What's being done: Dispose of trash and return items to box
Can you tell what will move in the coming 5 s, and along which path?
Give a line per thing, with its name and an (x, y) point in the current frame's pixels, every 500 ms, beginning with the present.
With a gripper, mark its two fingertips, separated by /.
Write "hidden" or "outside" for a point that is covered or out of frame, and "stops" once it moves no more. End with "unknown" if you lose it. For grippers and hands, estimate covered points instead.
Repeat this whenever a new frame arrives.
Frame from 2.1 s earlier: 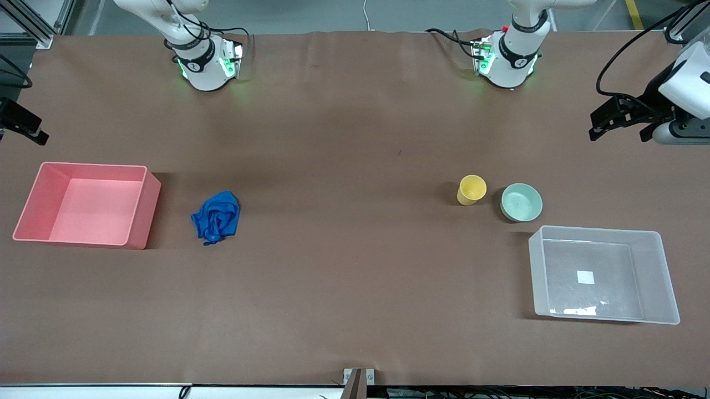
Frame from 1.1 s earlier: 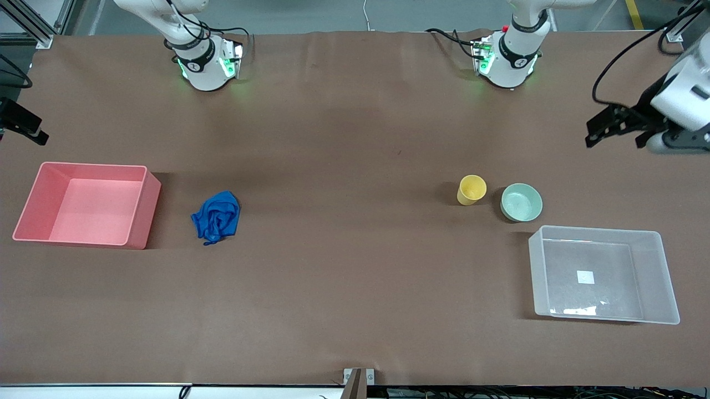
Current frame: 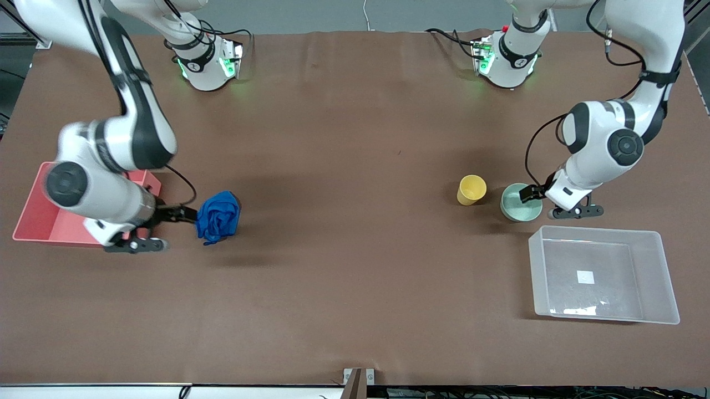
blue crumpled cloth: (216, 217) (216, 217) (217, 217) (174, 208) (117, 196) (90, 192) (115, 205) stops
mint green bowl: (521, 203) (521, 203) (518, 205) (537, 224) (563, 249) (580, 268) (577, 272) stops
robot's left gripper: (524, 201)/(552, 199) (521, 203)/(542, 202) (529, 205)/(531, 205) (554, 188)/(555, 188) (592, 237)/(593, 237) (601, 269)/(602, 269) (590, 272)/(592, 272) (605, 275)/(625, 274) (592, 226)/(631, 227) (504, 196)/(538, 200) (472, 192)/(500, 197)
robot's right gripper: (158, 221)/(192, 220) (188, 223)/(217, 222) (205, 222)/(223, 221) (199, 215)/(203, 216) (103, 189)/(109, 188) (76, 197)/(80, 197) (103, 205)/(111, 204) (66, 203)/(98, 201) (37, 178)/(76, 181) outside/(33, 136) outside/(25, 128)

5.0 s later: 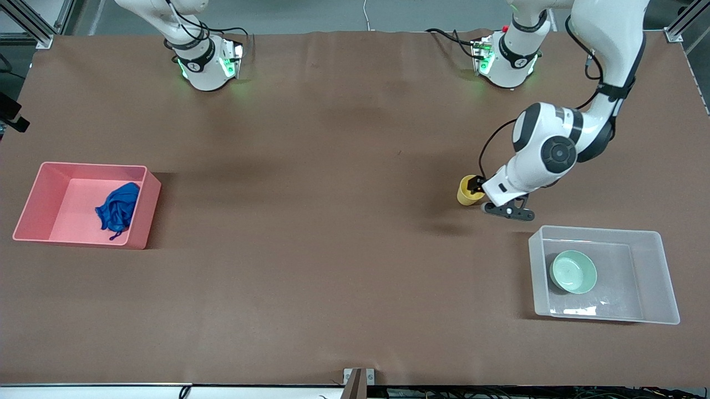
yellow cup: (472, 190) (474, 192) (486, 208) (561, 254) (574, 264) stops
robot's left gripper: (472, 192)/(501, 198) (472, 196)/(482, 198) (498, 213)/(499, 213) (575, 257)/(576, 257) (588, 268)/(589, 268) (592, 270)/(614, 271) (608, 229)/(648, 232) (610, 172)/(653, 175) (629, 145)/(676, 149) (622, 153)/(670, 156) (619, 150)/(669, 153)

